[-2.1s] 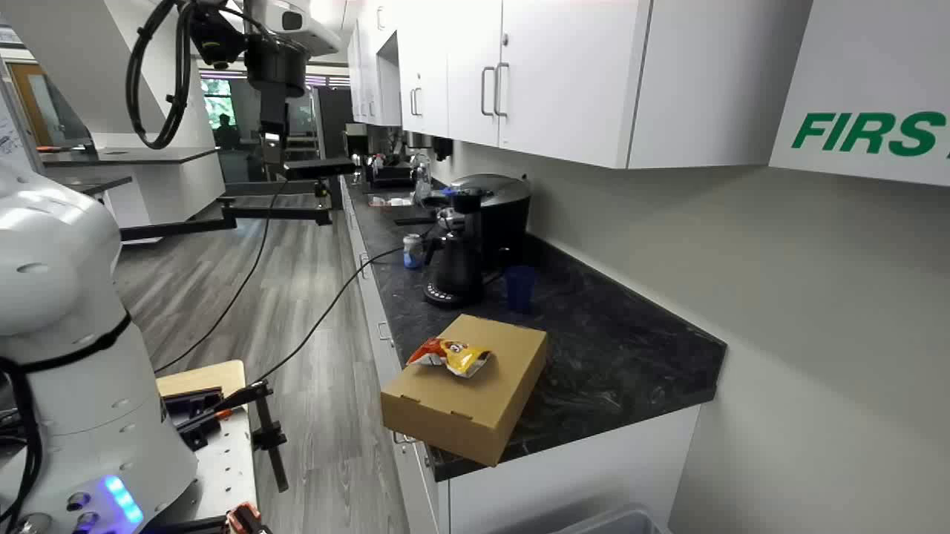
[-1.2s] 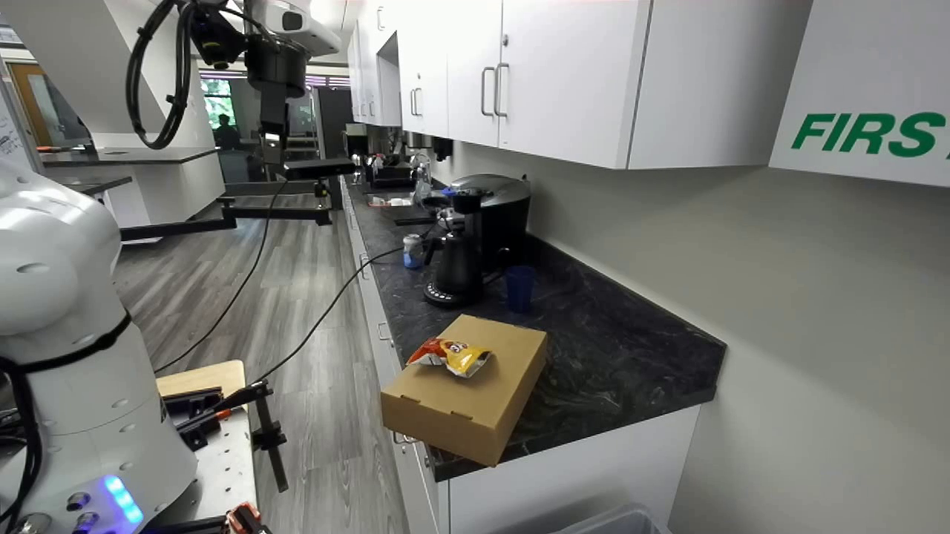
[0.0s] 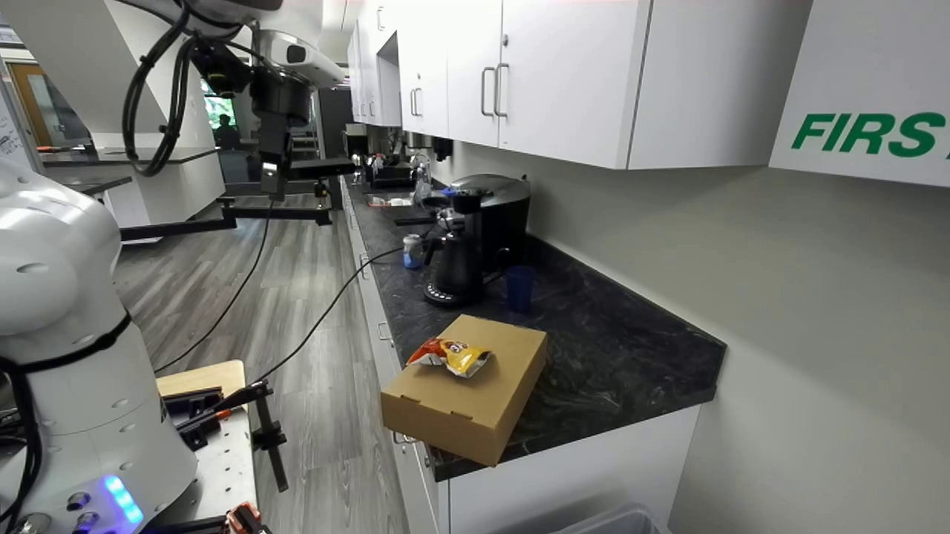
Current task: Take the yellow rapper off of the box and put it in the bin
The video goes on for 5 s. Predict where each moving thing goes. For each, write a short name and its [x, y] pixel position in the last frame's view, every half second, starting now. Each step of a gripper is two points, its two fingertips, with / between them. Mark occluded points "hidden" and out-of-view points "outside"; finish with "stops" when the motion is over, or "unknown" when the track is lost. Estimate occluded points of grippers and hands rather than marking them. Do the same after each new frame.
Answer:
gripper: [273, 194]/[279, 200] [289, 264]/[294, 261] [362, 256]/[357, 256] [387, 280]/[384, 277] [409, 290]/[406, 284] [422, 306]/[419, 296] [415, 321]/[410, 307] [427, 319]/[418, 308] [430, 319]/[420, 307] [434, 356]/[429, 337] [444, 367]/[441, 345]

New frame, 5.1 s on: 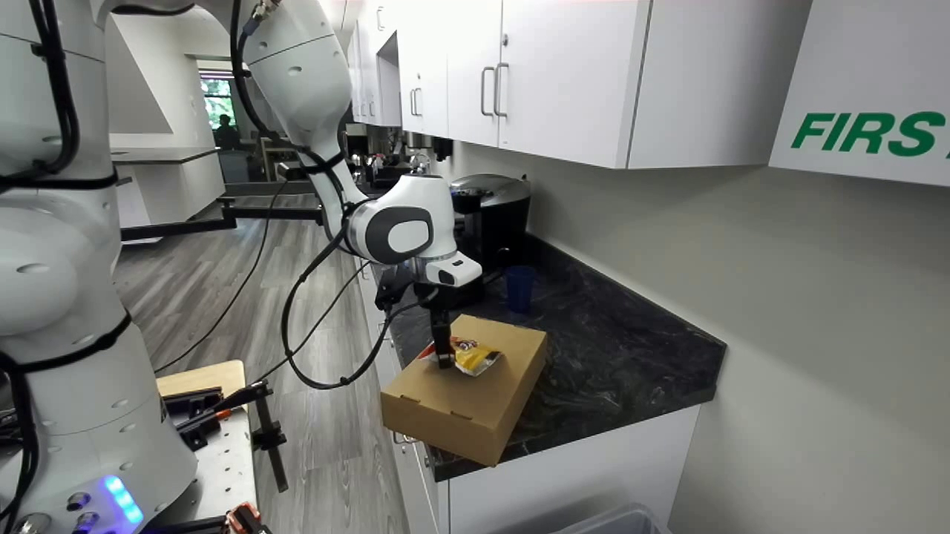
yellow chip bag wrapper: [460, 355] [471, 349] [478, 352] [494, 356] [507, 351] [521, 347] [536, 344] [551, 340] [572, 320] [601, 299] [634, 329]
gripper: [446, 365]/[443, 342] [458, 358]/[456, 343] [462, 359]/[461, 357] [478, 362]/[478, 361] [489, 355]/[489, 355] [505, 337]/[505, 337] [532, 306]/[532, 306] [543, 339]/[544, 338] [538, 343]/[539, 343] [580, 302]/[581, 301] [600, 325]/[601, 324]

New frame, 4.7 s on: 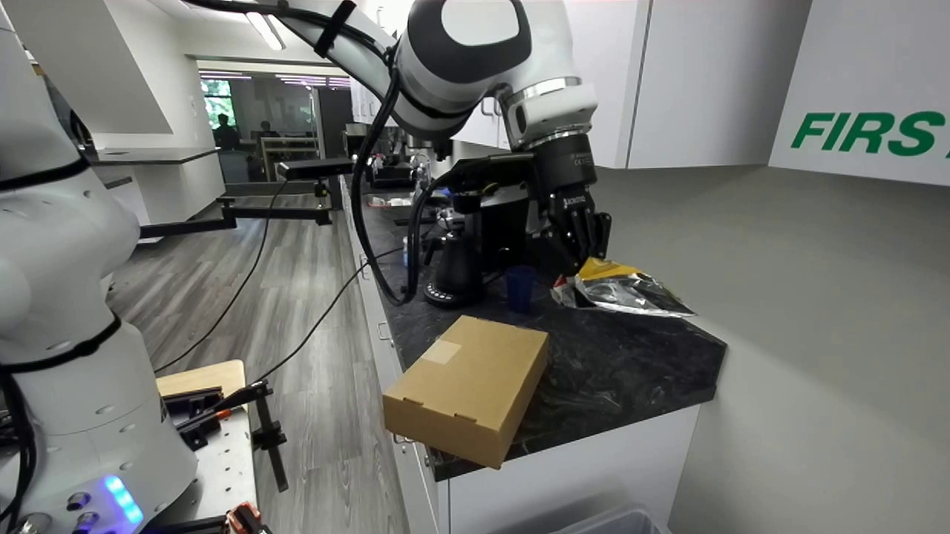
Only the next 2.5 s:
yellow chip bag wrapper: [617, 291] [648, 363] [614, 510] [633, 522] [661, 516] hidden
gripper: [591, 305]/[592, 304] [610, 362]/[612, 361] [578, 520]/[579, 518] [609, 532]/[609, 530] [633, 529]/[633, 527] outside/[633, 517]

